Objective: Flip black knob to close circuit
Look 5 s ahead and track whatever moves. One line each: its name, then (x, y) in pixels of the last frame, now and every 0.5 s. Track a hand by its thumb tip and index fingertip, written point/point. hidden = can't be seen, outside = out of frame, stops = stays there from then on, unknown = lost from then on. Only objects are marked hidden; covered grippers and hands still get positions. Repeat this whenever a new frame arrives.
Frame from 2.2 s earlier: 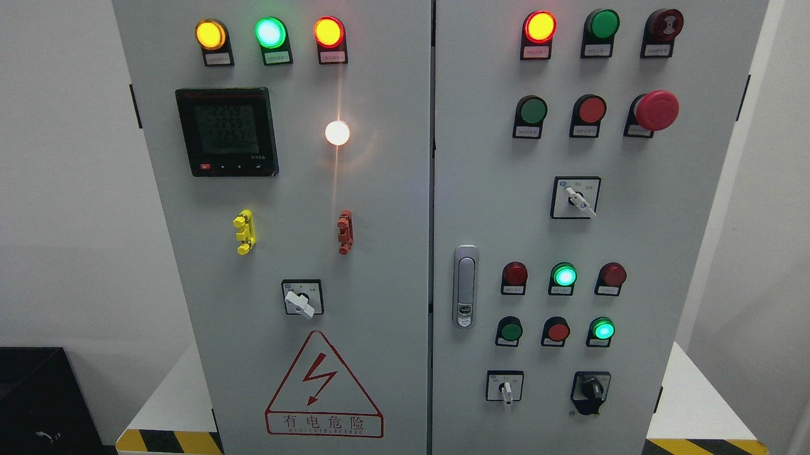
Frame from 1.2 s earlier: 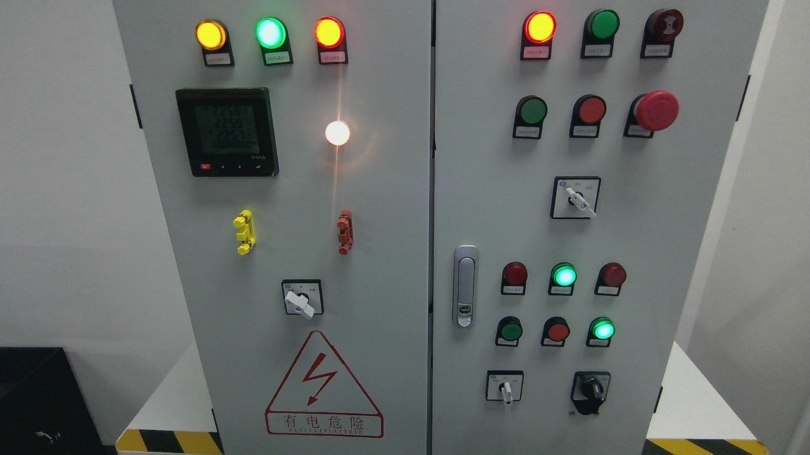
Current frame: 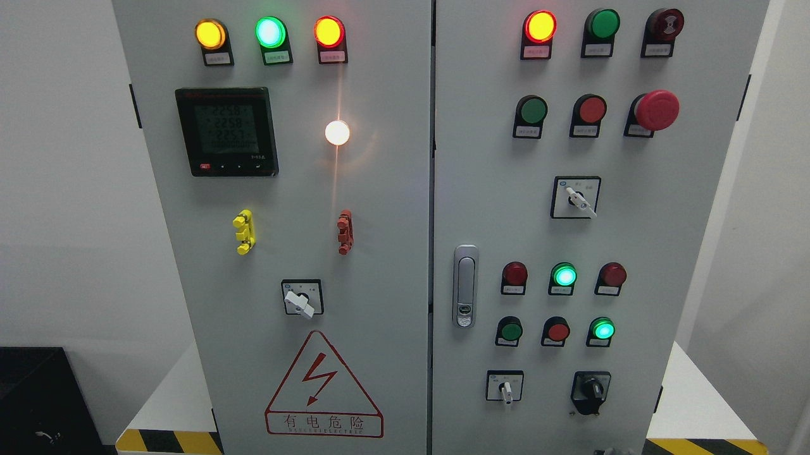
grey robot hand: outside outside (562, 423)/(613, 418) (567, 420)/(618, 417) (571, 415)/(622, 414) (574, 409)/(624, 408) (577, 407)/(629, 405) (582, 406)/(634, 405) (587, 406)/(640, 404) (593, 409)/(647, 404) (596, 410)/(650, 404)

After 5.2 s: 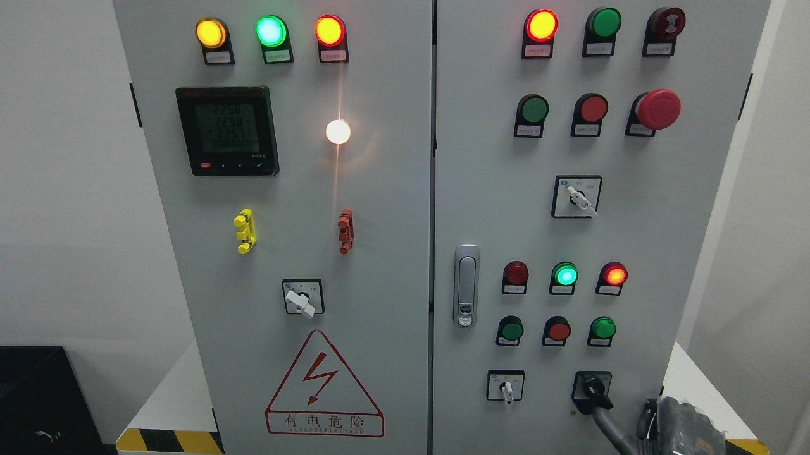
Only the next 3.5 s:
grey robot hand: (596, 411)/(651, 404) (596, 411)/(651, 404) (590, 408)/(643, 404) (586, 415)/(639, 412) (583, 422)/(635, 420) (580, 430)/(630, 428) (609, 439)/(647, 444) (628, 445)/(658, 454)

